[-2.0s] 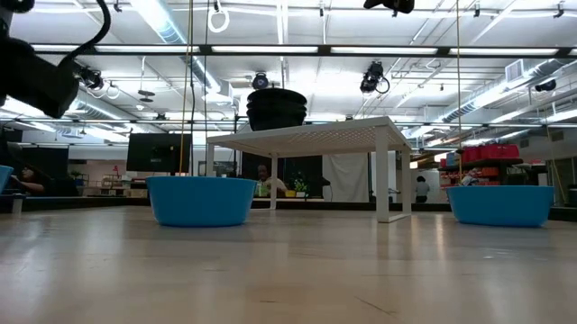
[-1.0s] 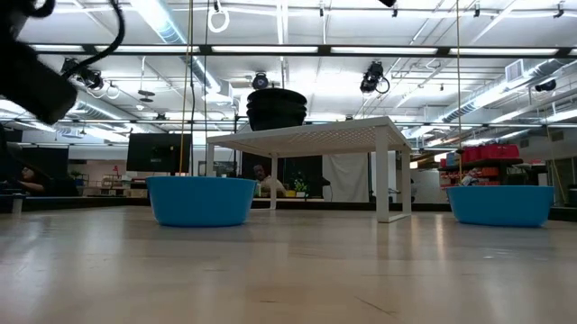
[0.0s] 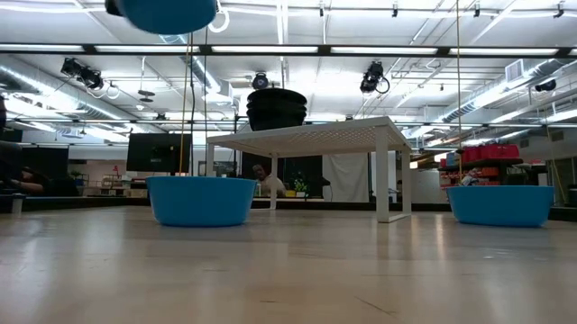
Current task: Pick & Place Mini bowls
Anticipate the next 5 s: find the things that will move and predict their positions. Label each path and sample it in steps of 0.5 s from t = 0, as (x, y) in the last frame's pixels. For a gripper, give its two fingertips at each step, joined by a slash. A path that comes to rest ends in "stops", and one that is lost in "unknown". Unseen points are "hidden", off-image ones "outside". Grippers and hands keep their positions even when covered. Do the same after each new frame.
blue plastic bowl: (166, 7) (202, 6) (231, 5) (257, 5) (275, 5) (272, 5) (263, 8) (252, 8) (241, 7) (231, 6) (227, 7)
robot's left gripper: (153, 28)/(153, 28) (179, 18)/(179, 18) (236, 22)/(236, 22) (253, 27)/(253, 27) (253, 23)/(253, 22) (253, 23)/(253, 22) (236, 33)/(236, 33) (236, 36)/(236, 36) (231, 32)/(231, 32) stops

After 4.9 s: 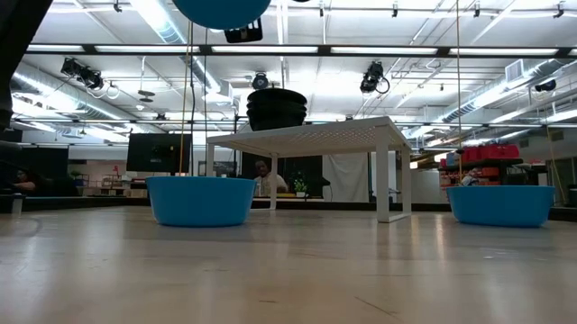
blue plastic bowl: (221, 5) (245, 12) (257, 29) (290, 40) (297, 40) (295, 27) (294, 15) (332, 10) (363, 21) (389, 37) (377, 81)
robot's left gripper: (226, 25)/(226, 25) (231, 39)/(232, 38) (236, 57)/(236, 57) (268, 60)/(268, 60) (278, 57)/(278, 57) (279, 55)/(279, 55) (282, 49)/(285, 42) (300, 19)/outside (238, 16)/outside outside outside
robot's right gripper: outside outside (357, 29)/(369, 42) (319, 15)/(341, 38) (325, 18)/(341, 37) (340, 29)/(341, 30) (334, 19)/(334, 19) (363, 17)/(363, 17) (385, 26)/(385, 26) (401, 52)/(401, 52) (392, 84)/(392, 84)

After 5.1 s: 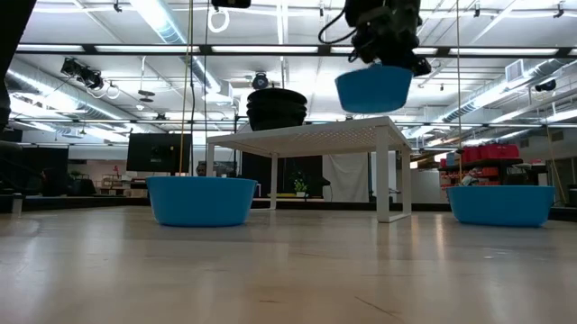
blue plastic bowl: (374, 90) (347, 108) (347, 111) stops
robot's left gripper: outside outside outside outside outside (270, 4)/outside outside (218, 33)/(233, 14) (176, 112)/(192, 110) (159, 163)/(179, 166) (144, 201)/(164, 206)
robot's right gripper: (391, 92)/(391, 92) (369, 107)/(369, 107) (371, 114)/(371, 114) (369, 121)/(372, 122) (370, 105)/(380, 111) (365, 46)/(371, 56) outside outside outside outside outside

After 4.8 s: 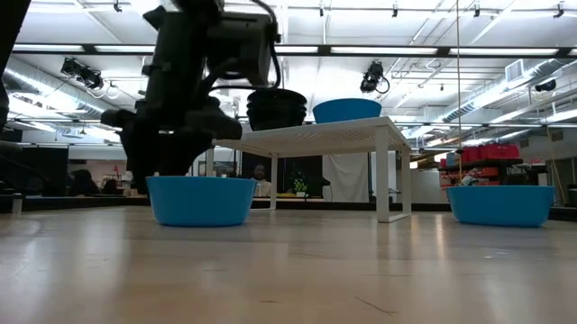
blue plastic bowl: (201, 201) (190, 201) (193, 161) (215, 60) (229, 0) hidden (251, 1) (275, 2) (280, 3) stops
robot's left gripper: (143, 195)/(163, 200) (145, 203)/(156, 205) (166, 170)/(166, 170) (191, 47)/(191, 47) outside outside outside (254, 7)/(254, 7) (255, 14)/(255, 14) stops
robot's right gripper: outside outside outside outside outside outside outside outside outside/(336, 0) outside/(332, 6) outside

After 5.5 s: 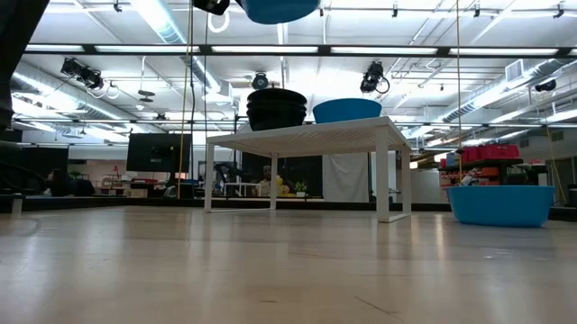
blue plastic bowl: (279, 4) (290, 4) (318, 7) (346, 10) (367, 19) (358, 53) (350, 86) (345, 93) (343, 104) stops
robot's left gripper: (249, 11)/(250, 10) (257, 6)/outside outside outside outside (221, 11)/outside (165, 65)/(154, 47) (138, 94)/(124, 80) (143, 111)/(127, 98) (171, 90)/(156, 76) (184, 95)/(171, 81)
robot's right gripper: outside outside outside (380, 15)/(380, 15) (382, 25)/(382, 25) (376, 55)/(376, 55) (366, 92)/(366, 92) (365, 93)/(365, 93) (364, 108)/(365, 109) (352, 93)/(361, 100) (337, 43)/(346, 57)

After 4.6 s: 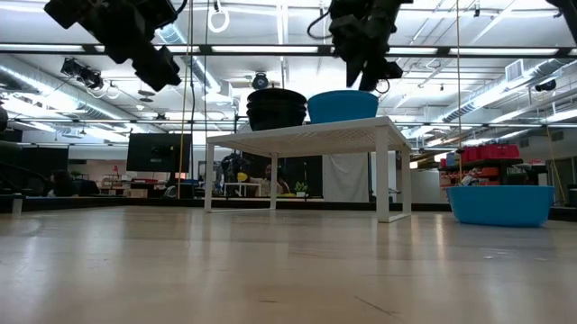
robot's left gripper: (177, 85)/(162, 70) (183, 96)/(171, 82) (163, 114)/(150, 100) (154, 114)/(141, 100) (151, 95)/(137, 79) (146, 76)/(131, 56) stops
robot's right gripper: (349, 86)/(359, 95) (334, 35)/(344, 49) (319, 11)/(328, 28) outside/(310, 8) outside/(306, 3) outside (368, 25)/(375, 41) (412, 27)/(416, 36) (468, 58)/(476, 67) (486, 94)/(507, 100) (495, 150)/(517, 153)

